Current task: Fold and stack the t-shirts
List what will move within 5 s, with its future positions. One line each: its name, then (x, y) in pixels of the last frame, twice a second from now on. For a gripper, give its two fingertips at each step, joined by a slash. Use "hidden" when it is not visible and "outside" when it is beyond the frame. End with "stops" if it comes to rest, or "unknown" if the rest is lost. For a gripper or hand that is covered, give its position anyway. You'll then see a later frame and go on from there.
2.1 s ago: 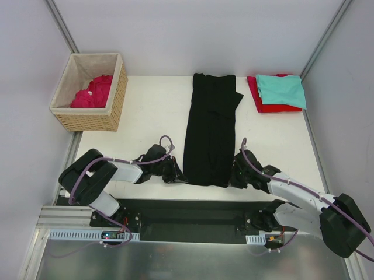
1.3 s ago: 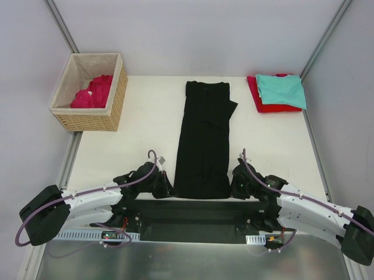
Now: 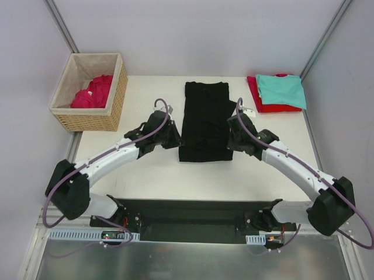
robot's left gripper: (183, 142)/(184, 142) (186, 126)/(187, 126) (189, 121)/(190, 121) (183, 120)/(196, 115) (180, 106)/(196, 101) (187, 144)/(203, 140) (195, 147)/(207, 143) (194, 150)/(204, 146) stops
robot's right gripper: (231, 144)/(231, 144) (231, 131)/(231, 131) (229, 126)/(229, 126) (222, 121)/(236, 125) (221, 102)/(240, 107) (220, 124)/(239, 128) (215, 122)/(233, 125) (195, 127)/(212, 131) (202, 133)/(202, 133) (201, 138)/(201, 138) (200, 118)/(200, 118)

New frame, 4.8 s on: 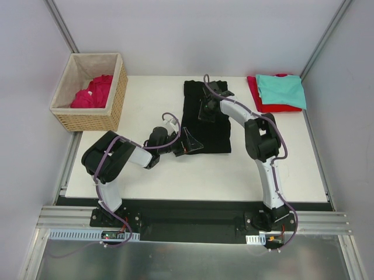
robot's left gripper: (192, 150)/(203, 145) (192, 150)/(203, 146) (194, 140)/(205, 137) (180, 154)/(194, 152) (173, 162)/(187, 159) (179, 145)/(193, 142) (181, 145)/(194, 143) (179, 148)/(193, 145) (169, 158)/(182, 152) (176, 152)/(186, 146) (180, 151)/(185, 148)
robot's right gripper: (199, 124)/(199, 124) (209, 119)/(209, 119) (226, 123)/(234, 125) (231, 155)/(245, 158) (227, 145)/(240, 149) (214, 140)/(226, 144) (216, 150)/(227, 154) (219, 148)/(232, 152) (229, 160)/(242, 165) (229, 155)/(242, 160) (230, 156)/(243, 161)

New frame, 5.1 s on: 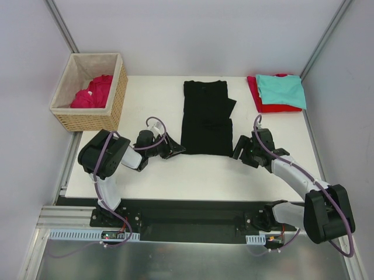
black t-shirt with daisy print: (207, 119) (207, 119) (207, 119) (207, 119) (209, 120) (204, 131) (203, 147) (206, 140) (205, 133) (205, 129) (205, 120)
robot's left gripper: (181, 151)/(184, 149) (182, 151)/(182, 151) (182, 152)/(182, 151) (181, 151)/(182, 151) (181, 152)/(182, 152) (180, 169)/(180, 169) (176, 184)/(176, 184) (177, 162)/(177, 162) (175, 143)/(176, 143) (178, 129)/(178, 129) (177, 107)/(178, 107)
robot's right gripper: (230, 156)/(243, 161) (230, 153)/(241, 159) (224, 147)/(230, 151) (226, 150)/(229, 152) (228, 154)/(228, 154) (227, 167)/(227, 167) (228, 184)/(228, 184) (234, 163)/(234, 163) (233, 146)/(233, 146) (234, 127)/(234, 127) (231, 108)/(231, 108)

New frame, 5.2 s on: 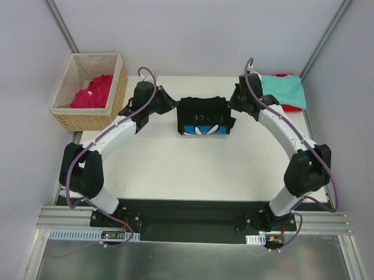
black t-shirt with daisy print: (205, 116) (205, 112) (206, 105) (207, 101) (207, 101) (207, 101) (207, 101) (208, 103) (214, 117) (207, 141) (205, 146)
robot's left gripper: (177, 103)/(177, 103) (179, 100)/(179, 100) (180, 90)/(180, 89) (183, 87)/(183, 87) (184, 85)/(185, 85) (186, 86)/(198, 80) (211, 71)/(220, 67) (205, 93)/(211, 86) (212, 116)/(217, 109) (203, 143)/(210, 136) (204, 144)/(210, 138)
robot's right gripper: (230, 104)/(230, 104) (226, 100)/(226, 100) (225, 92)/(225, 92) (227, 93)/(227, 93) (227, 93)/(231, 95) (227, 79)/(241, 87) (227, 90)/(242, 97) (228, 92)/(243, 99) (229, 98)/(244, 105) (214, 119)/(232, 124) (212, 144)/(230, 145)

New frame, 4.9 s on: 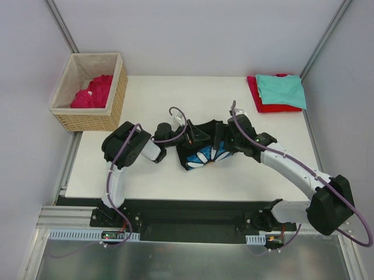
robot's left gripper: (204, 144)/(210, 138) (204, 145)/(210, 139) (204, 146)/(210, 139) (203, 146)/(210, 140) (203, 147)/(209, 141) (202, 149)/(208, 142) (203, 142)/(210, 137) (201, 160)/(207, 155) (199, 169)/(206, 160) stops
robot's right gripper: (213, 144)/(231, 146) (208, 140)/(215, 140) (209, 144)/(209, 144) (209, 153)/(209, 153) (214, 168)/(214, 168) (216, 159)/(216, 159) (221, 150)/(221, 150) (213, 146)/(230, 148) (211, 143)/(221, 150) (207, 148)/(214, 159) (211, 152)/(214, 163)

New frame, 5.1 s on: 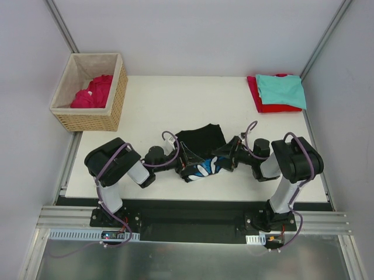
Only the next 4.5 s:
robot's left gripper: (198, 170)/(204, 161) (210, 144)/(214, 140) (192, 143)/(197, 135) (192, 141)/(196, 133) (190, 147)/(195, 138) (191, 140)/(196, 132) (173, 119)/(184, 115) (143, 148)/(161, 141) (140, 151)/(157, 145) (137, 152)/(154, 145)
robot's right gripper: (212, 152)/(214, 161) (212, 125)/(219, 132) (206, 119)/(213, 129) (196, 112)/(204, 121) (197, 123)/(204, 133) (204, 120)/(212, 129) (202, 132)/(217, 132) (205, 156)/(205, 156) (194, 159)/(194, 159) (186, 159)/(186, 159)

